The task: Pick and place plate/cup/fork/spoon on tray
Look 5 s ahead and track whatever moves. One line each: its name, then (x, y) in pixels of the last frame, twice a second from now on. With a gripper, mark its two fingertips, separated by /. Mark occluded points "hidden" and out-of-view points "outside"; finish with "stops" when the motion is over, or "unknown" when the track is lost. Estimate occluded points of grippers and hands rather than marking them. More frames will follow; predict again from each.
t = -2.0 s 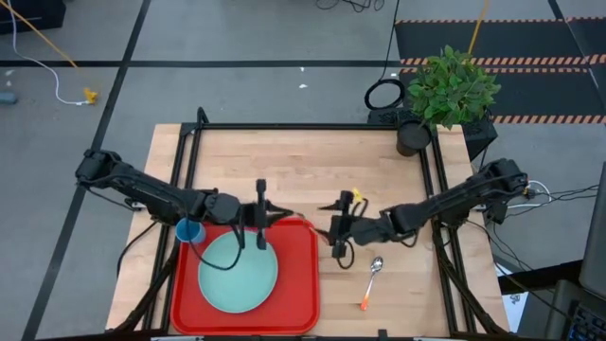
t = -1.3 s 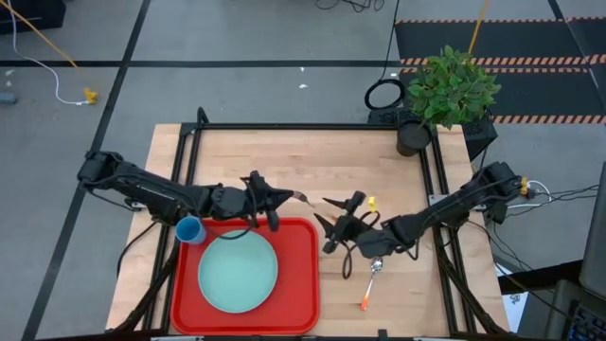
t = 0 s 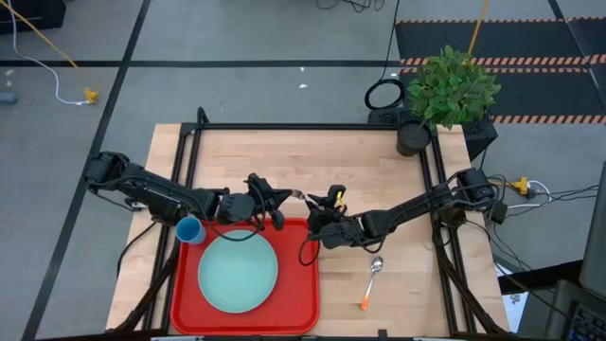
fork with orange handle: (317, 207) (317, 207) (314, 227) (310, 252) (306, 271) (303, 284) (292, 278) (290, 266) (294, 265) (295, 265) (290, 266)
robot's left gripper: (291, 192)/(291, 192) (291, 191)/(291, 191) (288, 189)/(292, 196) (277, 200)/(278, 210) (272, 208)/(273, 219) (265, 222)/(264, 234) (258, 231)/(256, 244) stops
robot's right gripper: (306, 198)/(308, 194) (307, 196)/(307, 196) (305, 212)/(305, 211) (299, 241)/(299, 241) (282, 271)/(282, 271) (286, 276)/(286, 276) (281, 269)/(281, 268) (281, 256)/(282, 255) (287, 257)/(287, 257) stops

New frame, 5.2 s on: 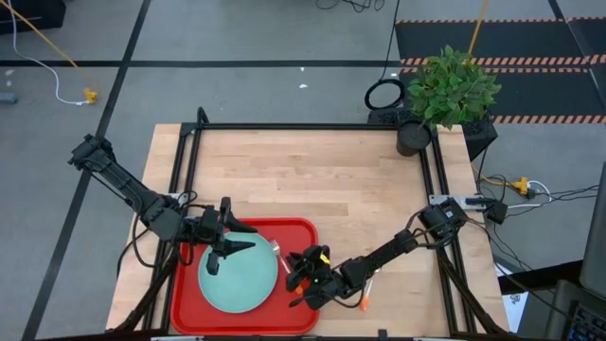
fork with orange handle: (287, 267) (288, 268) (289, 270) (288, 268) (288, 268) (286, 267) (288, 264) (290, 262) (291, 261) (292, 257) (294, 252)
robot's right gripper: (286, 256)/(289, 254) (284, 269)/(286, 266) (284, 264)/(287, 260) (283, 265)/(288, 254) (281, 268)/(286, 257) (282, 265)/(287, 256) (284, 264)/(286, 260) (287, 257)/(287, 257) (285, 260)/(287, 257) (284, 259)/(290, 250) (289, 247)/(289, 246)

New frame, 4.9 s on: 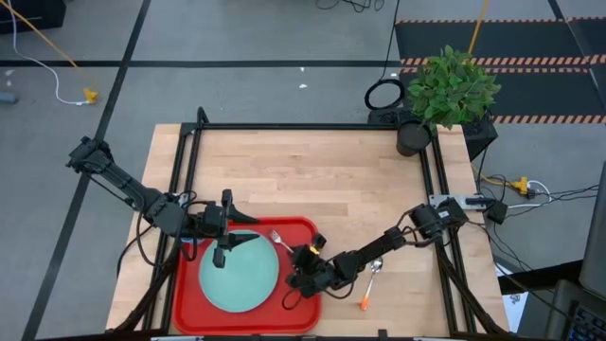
fork with orange handle: (294, 253) (294, 244) (295, 249) (297, 259) (297, 259) (297, 260) (296, 264) (296, 268) (295, 272) stops
robot's left gripper: (261, 223)/(260, 236) (261, 223)/(260, 236) (260, 224)/(259, 237) (266, 248)/(261, 261) (280, 240)/(272, 257) (282, 245)/(278, 250) (276, 253)/(276, 253) (274, 260)/(274, 260) stops
robot's right gripper: (288, 250)/(290, 248) (289, 235)/(289, 235) (291, 250)/(291, 250) (296, 259)/(296, 259) (296, 258)/(296, 258) (295, 258)/(295, 258) (291, 262)/(293, 260) (283, 270)/(289, 262) stops

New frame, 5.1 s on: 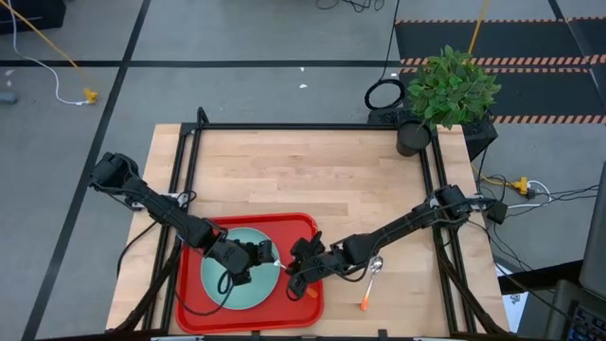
robot's left gripper: (273, 261)/(272, 261) (276, 260)/(272, 263) (273, 249)/(269, 259) (268, 256)/(264, 267) (266, 259)/(262, 271) (264, 259)/(261, 271) (254, 264)/(251, 280) (256, 256)/(254, 272) (263, 242)/(263, 259) stops
robot's right gripper: (284, 270)/(287, 266) (287, 264)/(287, 264) (296, 260)/(296, 260) (289, 263)/(289, 263) (288, 258)/(290, 257) (287, 262)/(289, 260) (289, 285)/(289, 282) (292, 286)/(292, 285) (294, 285)/(294, 285) (292, 281)/(292, 281) (289, 283)/(289, 283)

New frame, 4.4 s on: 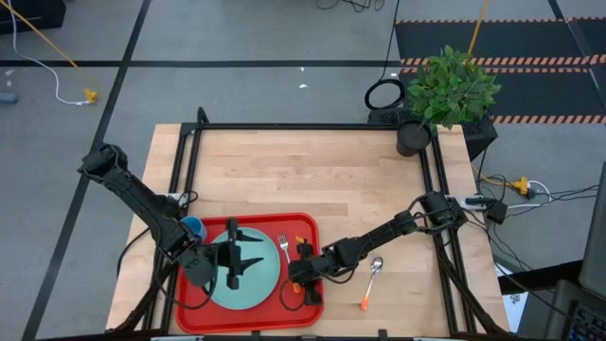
robot's right gripper: (292, 281)/(292, 281) (288, 283)/(288, 283) (291, 285)/(291, 285) (288, 287)/(288, 287) (288, 291)/(288, 291) (287, 291)/(287, 291) (285, 291)/(285, 291) (300, 295)/(300, 295) (368, 274)/(368, 274) (372, 278)/(376, 277) (365, 281)/(373, 279)

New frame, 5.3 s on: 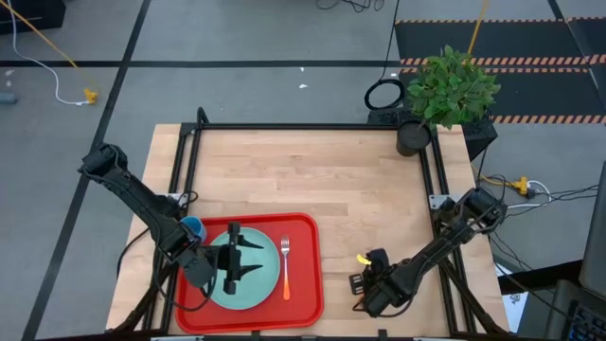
spoon with orange handle: hidden hidden hidden (321, 272) (305, 266) (298, 262) (303, 262) stops
robot's left gripper: (263, 249)/(262, 266) (264, 248)/(262, 265) (264, 248)/(262, 265) (263, 248)/(262, 265) (263, 249)/(262, 266) (263, 249)/(262, 266) (263, 249)/(262, 267) (263, 250)/(262, 267) (263, 250)/(262, 267) (265, 243)/(265, 260) (269, 233)/(270, 249)
robot's right gripper: (367, 277)/(372, 276) (366, 274)/(366, 274) (346, 273)/(346, 273) (316, 267)/(316, 267) (304, 252)/(304, 252) (289, 255)/(289, 255) (299, 256)/(299, 256) (300, 256)/(300, 256) (299, 256)/(302, 255) (300, 283)/(301, 281) (303, 292)/(303, 292)

